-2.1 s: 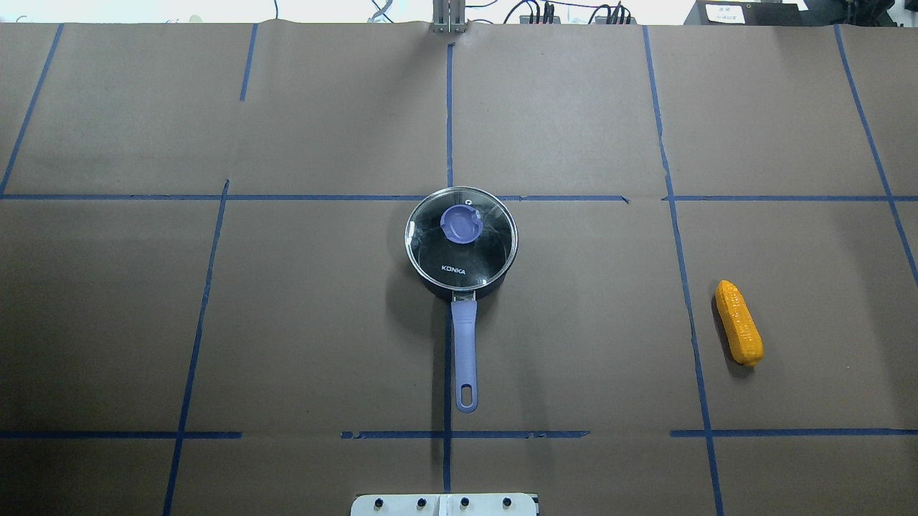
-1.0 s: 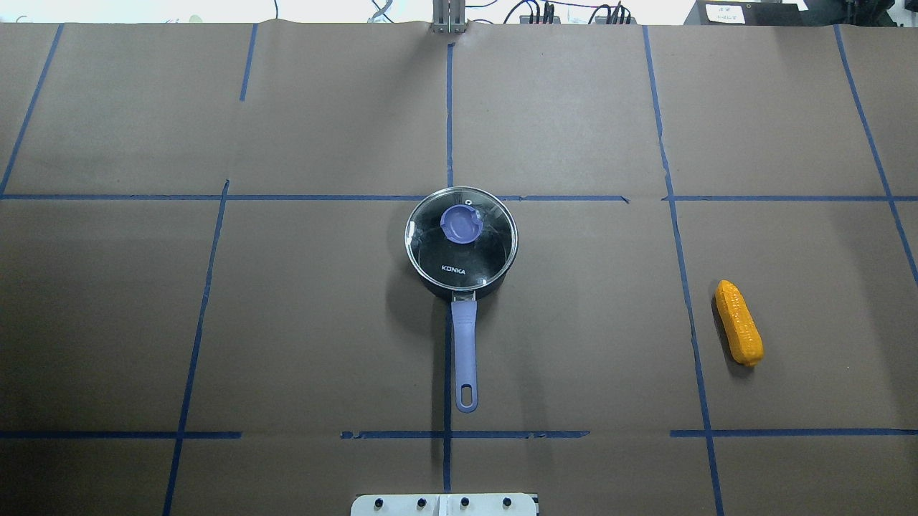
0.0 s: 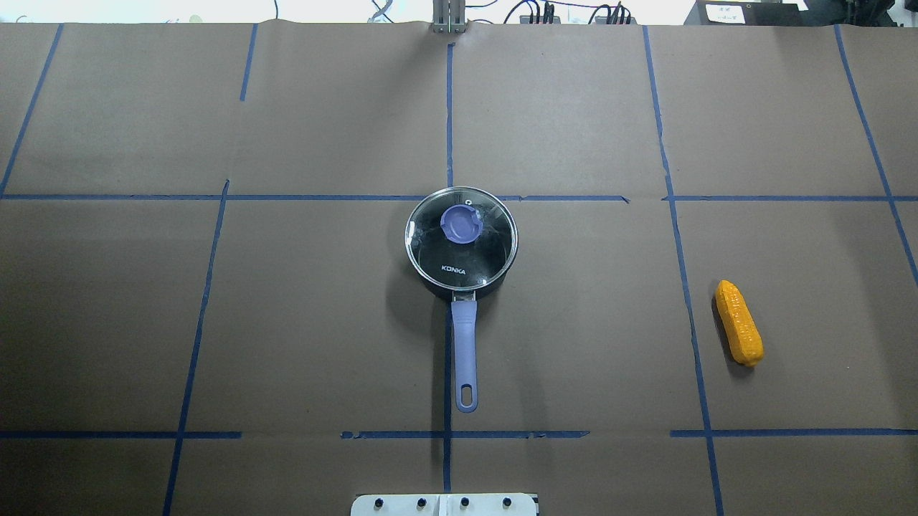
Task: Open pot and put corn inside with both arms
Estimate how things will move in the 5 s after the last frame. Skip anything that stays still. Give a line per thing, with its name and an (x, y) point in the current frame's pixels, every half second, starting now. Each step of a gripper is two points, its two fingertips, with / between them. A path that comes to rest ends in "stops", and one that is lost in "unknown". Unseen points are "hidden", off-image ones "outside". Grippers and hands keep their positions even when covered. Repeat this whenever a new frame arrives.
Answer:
robot's left gripper: outside outside/(34, 201) (152, 218)/(223, 217) (305, 233)/(371, 228) (390, 220)/(455, 213) (431, 223)/(491, 215) (433, 228)/(492, 220) (431, 234)/(490, 227) (434, 235)/(491, 228) (435, 235)/(490, 228) (443, 233)/(483, 228)

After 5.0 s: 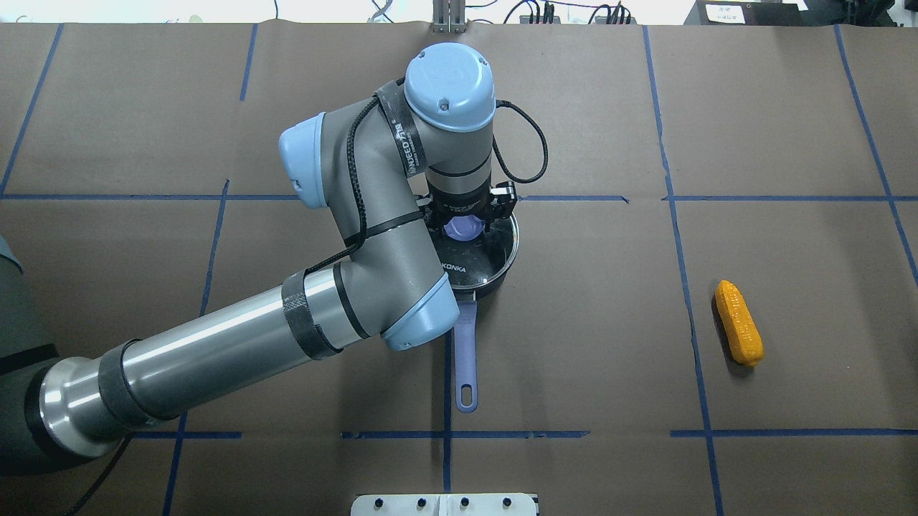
glass lid with blue knob: (462, 236) (449, 235) (393, 235) (337, 235) (295, 250) (294, 257) (282, 271) (273, 284) stops
robot's left gripper: (444, 233)/(483, 228) (438, 232)/(479, 226) (377, 227)/(419, 222) (293, 233)/(335, 230) (275, 246)/(315, 243) (273, 254)/(310, 249) (262, 269)/(299, 264) (253, 280)/(289, 276) (247, 282)/(291, 277) (240, 282)/(296, 275) (230, 284)/(290, 276)
robot's right gripper: outside outside outside outside outside (870, 184)/outside (812, 201)/(864, 211) (785, 211)/(837, 221) (775, 218)/(827, 227) (751, 239)/(803, 246) (719, 275)/(772, 277)

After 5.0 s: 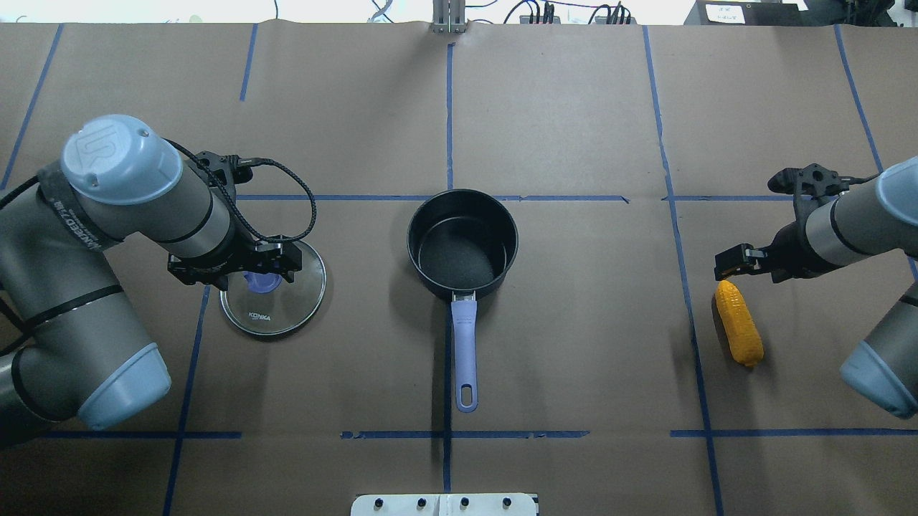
yellow corn cob: (739, 322) (739, 322) (739, 322) (739, 321) (737, 309) (722, 265) (655, 212) (581, 204) (512, 221) (485, 231) (473, 238)
robot's left gripper: (231, 284)/(291, 277) (222, 281)/(285, 273) (222, 279)/(286, 271) (222, 278)/(286, 270) (210, 267)/(275, 258) (172, 240)/(239, 239) (130, 227)/(197, 226) (73, 199)/(140, 208) (15, 174)/(81, 189) outside/(54, 183) outside/(47, 188)
robot's right gripper: (720, 272)/(773, 274) (711, 300)/(764, 299) (717, 317)/(768, 316) (726, 324)/(758, 323) (725, 314)/(747, 314) (708, 262)/(730, 262) (636, 202)/(661, 204) (561, 194)/(586, 197) (492, 214)/(516, 218) (472, 228)/(495, 231) (459, 227)/(483, 231)

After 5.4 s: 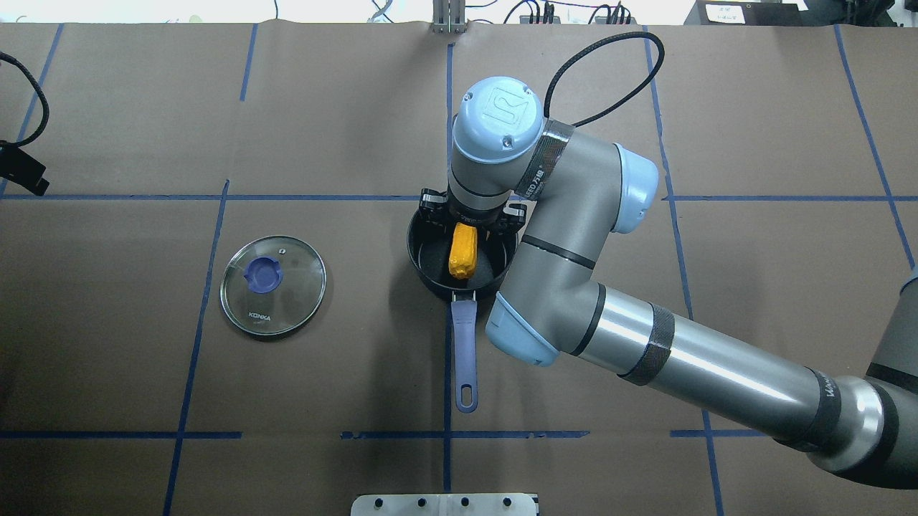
robot's left gripper: outside/(38, 190) outside/(6, 182) outside outside outside outside outside stops
robot's right gripper: (444, 223)/(496, 231) (452, 203)/(510, 214) (551, 173)/(610, 178) (658, 147)/(715, 146) (749, 138)/(803, 135) (841, 143)/(893, 141) outside outside outside outside outside

